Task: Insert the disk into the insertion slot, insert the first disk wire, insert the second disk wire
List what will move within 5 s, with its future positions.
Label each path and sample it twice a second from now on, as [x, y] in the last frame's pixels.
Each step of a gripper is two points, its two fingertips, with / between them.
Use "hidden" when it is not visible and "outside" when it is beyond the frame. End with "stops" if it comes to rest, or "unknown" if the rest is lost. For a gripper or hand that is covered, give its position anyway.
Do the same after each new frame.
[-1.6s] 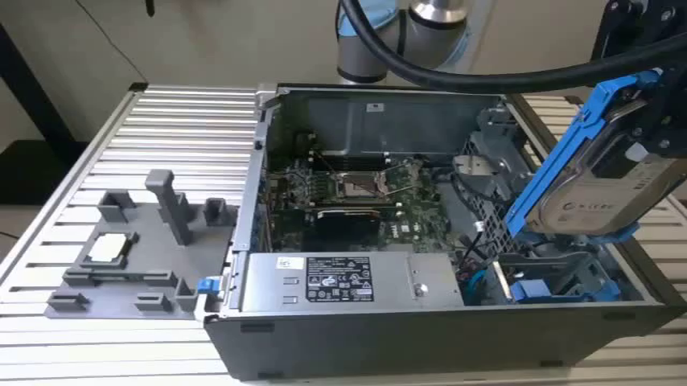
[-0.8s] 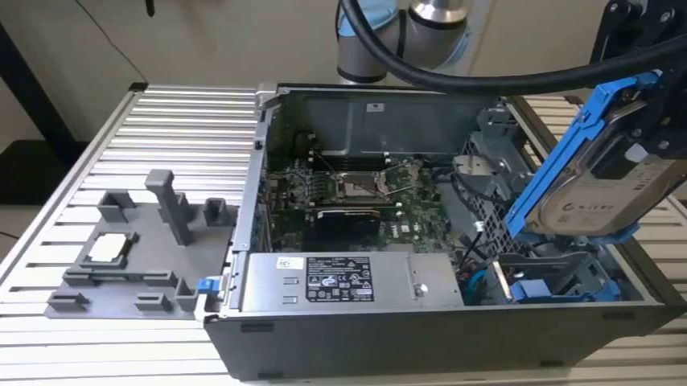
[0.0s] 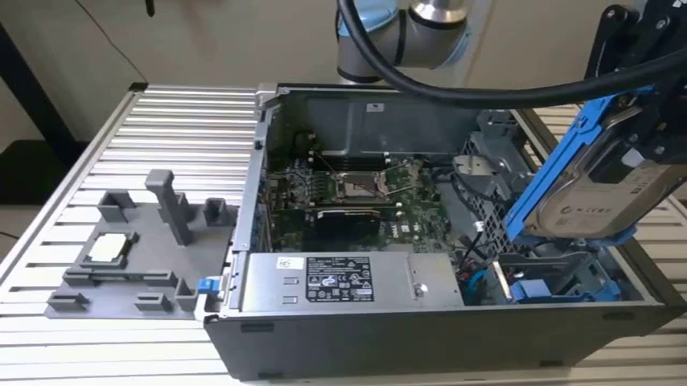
hard disk in blue caddy: [609, 173] [607, 176] [606, 179] [604, 182] [603, 185] [601, 190] [599, 194] [595, 201] [590, 209] [588, 214] [585, 219]
gripper: [585, 159]/[602, 179] [583, 163]/[599, 183] [581, 167]/[597, 187] [580, 171]/[595, 191] [581, 175]/[596, 195] [583, 179]/[598, 199] [581, 184]/[596, 204] [578, 191]/[593, 211] [574, 199]/[589, 218] [570, 204]/[585, 224] [568, 208]/[582, 228]

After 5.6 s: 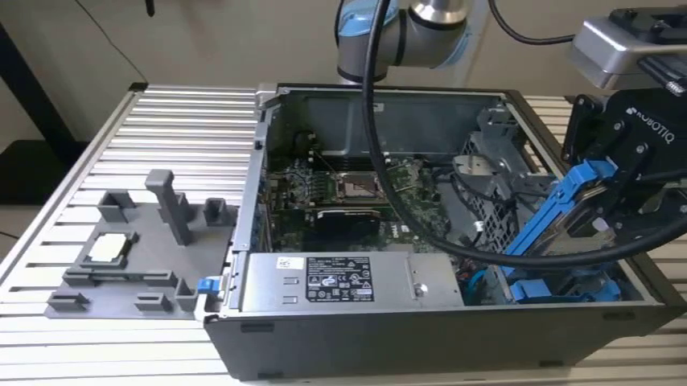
hard disk in blue caddy: [582, 224] [578, 229] [574, 235] [571, 239] [567, 243] [562, 249] [557, 256] [550, 265] [544, 273] [538, 281] [536, 284]
gripper: [565, 212]/[578, 232] [561, 217]/[574, 237] [556, 222]/[569, 242] [551, 227]/[563, 246] [547, 232]/[558, 251] [543, 236]/[553, 255] [538, 241]/[549, 260] [537, 241]/[548, 260] [543, 229]/[558, 254] [552, 216]/[568, 243] [557, 211]/[573, 237]

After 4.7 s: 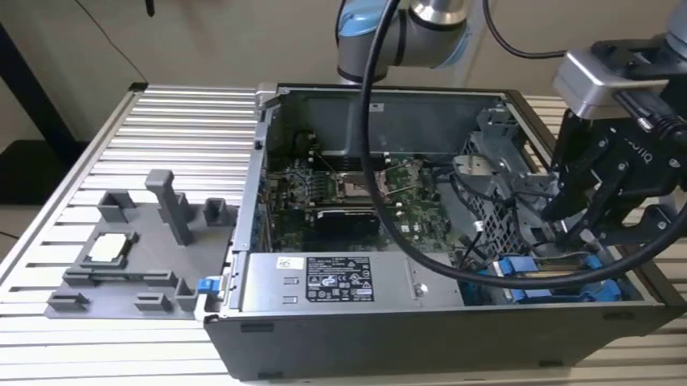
gripper: [553, 215]/[569, 241] [560, 208]/[575, 234] [565, 200]/[580, 226] [571, 196]/[587, 221] [570, 191]/[585, 215] [568, 193]/[584, 217] stops

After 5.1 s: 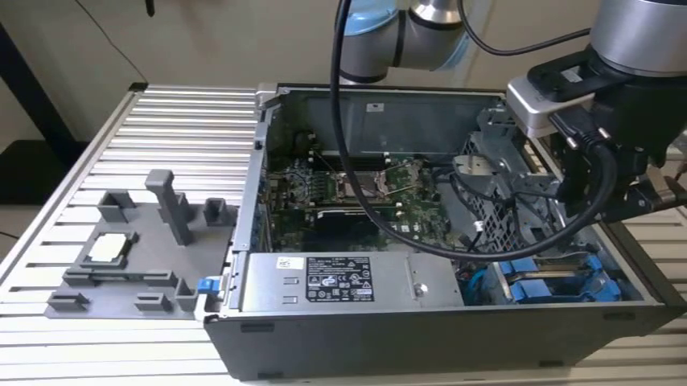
gripper: [568, 196]/[586, 219] [569, 196]/[587, 219] [572, 201]/[584, 215] [575, 205]/[581, 212] [576, 207]/[582, 214] [579, 212]/[584, 218] [580, 216]/[586, 223] [581, 219]/[587, 226] [581, 221]/[587, 228] [578, 225]/[583, 232] [578, 228]/[583, 235]

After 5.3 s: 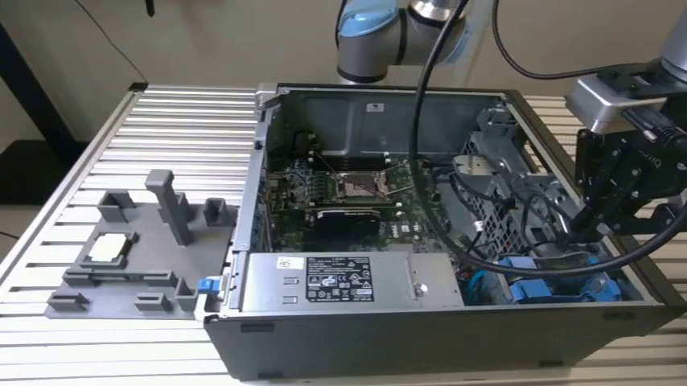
gripper: [580, 229]/[586, 236] [581, 231]/[586, 238] [577, 234]/[582, 241] [573, 237]/[578, 244] [572, 239]/[577, 246] [572, 241]/[577, 248] stops

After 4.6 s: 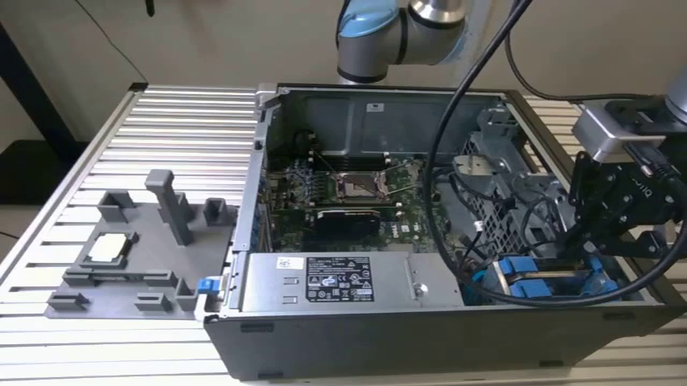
gripper: [568, 244]/[573, 251] [570, 246]/[575, 253] [572, 248]/[576, 255] [572, 249]/[576, 256] [570, 252]/[574, 259] [568, 252]/[573, 260] [577, 239]/[585, 253] [588, 227]/[597, 241] [598, 216]/[608, 230] [598, 216]/[608, 230] [593, 211]/[603, 225]

